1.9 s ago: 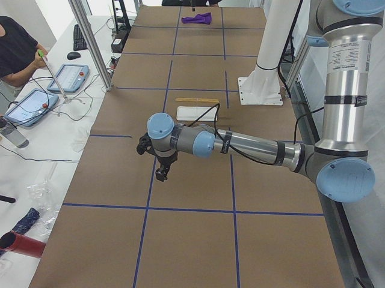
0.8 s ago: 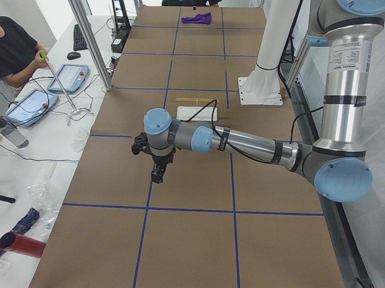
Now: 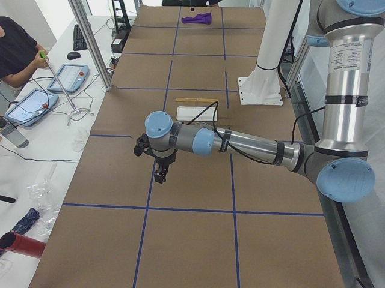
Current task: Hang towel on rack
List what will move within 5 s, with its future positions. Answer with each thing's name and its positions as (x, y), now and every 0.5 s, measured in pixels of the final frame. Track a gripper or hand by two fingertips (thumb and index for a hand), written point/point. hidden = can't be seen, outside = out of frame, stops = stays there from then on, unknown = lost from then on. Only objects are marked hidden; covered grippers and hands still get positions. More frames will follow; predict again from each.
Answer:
purple towel: (198, 19) (198, 19) (198, 19) (198, 19) (198, 19) (196, 19) (191, 18) (188, 14) (187, 17) (186, 26) (189, 35)
robot's left gripper: (163, 180)/(172, 162) (163, 179)/(172, 161) (163, 179)/(172, 161) (163, 179)/(172, 161) (163, 178)/(172, 160) (163, 178)/(172, 160) (163, 178)/(172, 160) (161, 175)/(170, 157) (148, 157)/(159, 141) (145, 127)/(153, 111) (160, 93)/(161, 76)
robot's right gripper: (193, 13)/(192, 9) (188, 19)/(187, 14) (190, 22)/(189, 17) (189, 22)/(189, 18) (190, 23)/(189, 19) (189, 22)/(188, 22) (183, 16)/(183, 16) (186, 2)/(186, 2) outside (185, 8)/(185, 8) (189, 18)/(189, 18)

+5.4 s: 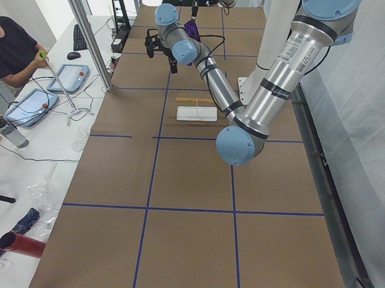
purple towel: (192, 41) (197, 51) (199, 53) (200, 55) (200, 55) (200, 56) (201, 59) (202, 63) (201, 70) (197, 85) (195, 97)
hand on the left: (44, 56)/(49, 61) (44, 56)/(49, 61) (42, 54)/(49, 61) (40, 53)/(50, 61) (32, 67)/(36, 75) (20, 88)/(14, 95) (21, 87)/(16, 94) (23, 86)/(18, 92) (24, 86)/(20, 91) (22, 89)/(19, 95) (21, 91)/(18, 97)
hand on the right: (45, 53)/(47, 56) (45, 53)/(47, 56) (46, 51)/(50, 51) (49, 50)/(54, 46) outside outside outside outside (49, 50)/(54, 47) (45, 51)/(49, 52) (42, 52)/(46, 55)
robot's left gripper: (174, 73)/(172, 57) (190, 57)/(185, 42) (193, 47)/(187, 34) (196, 44)/(190, 32) (198, 41)/(195, 34) (197, 38)/(197, 37) (197, 38)/(197, 37) (197, 40)/(197, 40) (197, 53)/(197, 53) (194, 76)/(194, 75) (192, 94)/(192, 94)
robot's right gripper: (193, 25)/(193, 25) (198, 31)/(197, 31) (200, 34)/(200, 34) (201, 34)/(201, 34) (202, 34)/(202, 34) (202, 35)/(202, 34) (201, 34)/(200, 34) (201, 31)/(198, 29) (198, 29)/(196, 26) stops

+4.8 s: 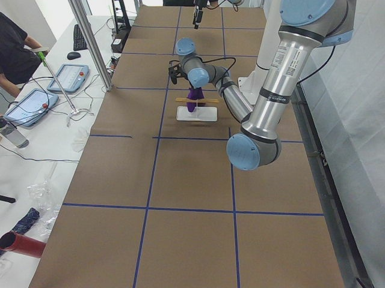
purple towel: (195, 96) (194, 98) (193, 99) (192, 101) (192, 103) stops
robot's left gripper: (193, 89)/(193, 88) (189, 102)/(189, 102) (188, 105)/(188, 105) (185, 113)/(185, 110) (183, 122)/(181, 110) (173, 127)/(174, 113) (155, 152)/(162, 138) (146, 191)/(157, 173) (154, 197)/(164, 177) (164, 200)/(169, 179) (165, 200)/(171, 179)
robot's right gripper: (196, 30)/(194, 26) (196, 30)/(194, 26) (195, 31)/(194, 27) (195, 31)/(194, 26) (195, 30)/(193, 26) (190, 26)/(189, 20) (186, 18)/(184, 11) (186, 1)/outside outside (194, 2)/outside (195, 6)/(195, 1)

